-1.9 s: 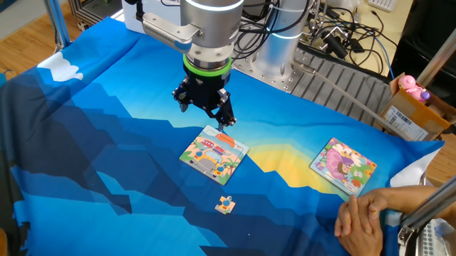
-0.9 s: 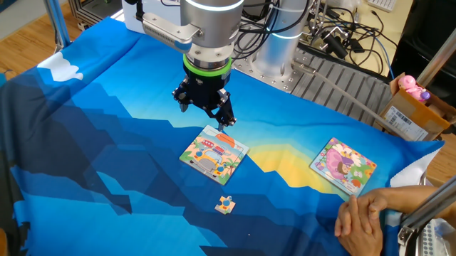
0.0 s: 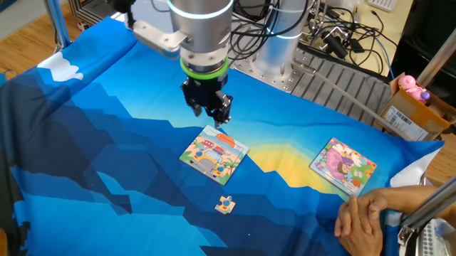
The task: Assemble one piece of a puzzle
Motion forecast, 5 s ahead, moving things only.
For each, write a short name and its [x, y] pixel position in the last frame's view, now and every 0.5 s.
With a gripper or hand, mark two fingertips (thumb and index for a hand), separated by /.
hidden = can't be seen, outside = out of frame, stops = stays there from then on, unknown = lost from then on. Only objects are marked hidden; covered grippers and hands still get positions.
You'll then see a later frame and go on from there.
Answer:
gripper: [218, 125]/[199, 115] [214, 121]/[210, 119] [223, 131]/[223, 131] [223, 156]/[223, 156] [228, 171]/[228, 171] [229, 170]/[229, 170] [229, 170]/[229, 170] [229, 170]/[229, 170] [234, 173]/[225, 168] [239, 193]/[219, 181] [239, 201]/[219, 190]

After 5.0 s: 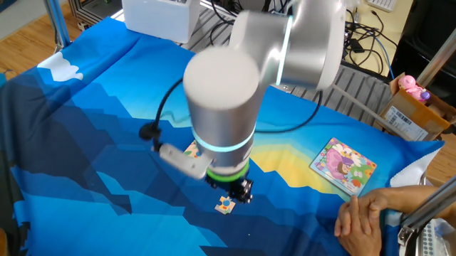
human hand on the left: [373, 208]/[353, 196] [373, 208]/[354, 196] [373, 208]/[354, 196] [373, 208]/[354, 196] [373, 208]/[354, 196] [373, 208]/[354, 196] [373, 208]/[354, 196] [373, 208]/[354, 196] [373, 208]/[354, 196] [373, 209]/[351, 192] [356, 209]/[331, 199]
gripper: [239, 202]/[219, 191] [239, 205]/[219, 194] [238, 209]/[218, 198] [237, 209]/[220, 200] [235, 208]/[222, 201] [235, 209]/[221, 201] [239, 210]/[220, 199] [237, 208]/[222, 200] [236, 207]/[223, 201] [235, 206]/[223, 199] [232, 199]/[220, 193]

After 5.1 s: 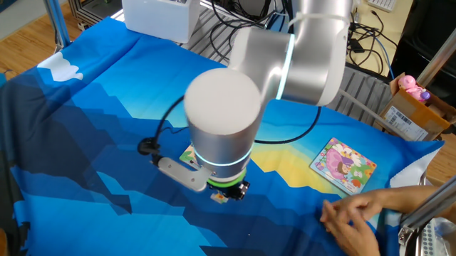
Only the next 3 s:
small jigsaw puzzle piece: [220, 196] [227, 190] [235, 183] [241, 178] [241, 178] hidden hidden
human hand on the left: [351, 208]/[326, 201] [330, 208]/[308, 202] [304, 207]/[287, 203] [277, 201]/[264, 198] [244, 176]/[235, 173] [244, 192]/[232, 192] [239, 203]/[229, 202]
human hand on the right: [361, 220]/[328, 230] [357, 224]/[330, 231] [351, 230]/[332, 233] [346, 234]/[334, 233] [346, 230]/[334, 230] [347, 235]/[334, 234] [348, 235]/[334, 234]
gripper: [231, 196]/[219, 190] [229, 183]/[217, 176] [228, 172]/[216, 166] [223, 165]/[221, 164] stops

